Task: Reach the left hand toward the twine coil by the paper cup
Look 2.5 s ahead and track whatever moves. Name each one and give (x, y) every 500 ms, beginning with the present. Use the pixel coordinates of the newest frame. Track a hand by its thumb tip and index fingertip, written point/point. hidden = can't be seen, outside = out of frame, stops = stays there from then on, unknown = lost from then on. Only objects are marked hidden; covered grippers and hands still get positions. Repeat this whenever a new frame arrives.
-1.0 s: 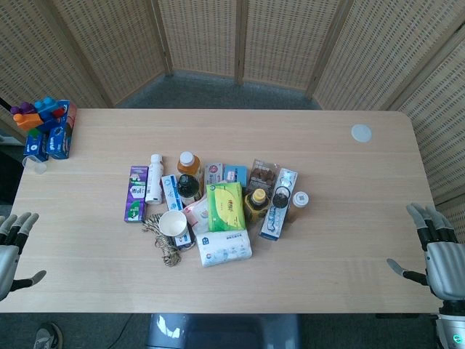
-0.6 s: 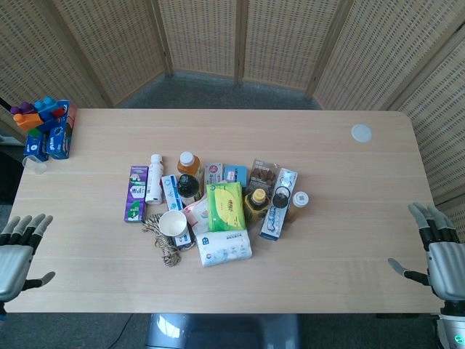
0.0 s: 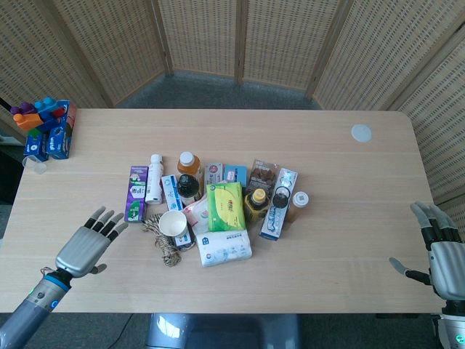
speckled twine coil: (163, 240) (163, 240) (164, 240) (162, 245) (152, 251) (145, 250)
left robot hand: (106, 265)/(128, 224) (134, 266)/(158, 228) (147, 262)/(166, 233) (157, 257)/(171, 239) (153, 254)/(165, 240) (145, 252)/(158, 235)

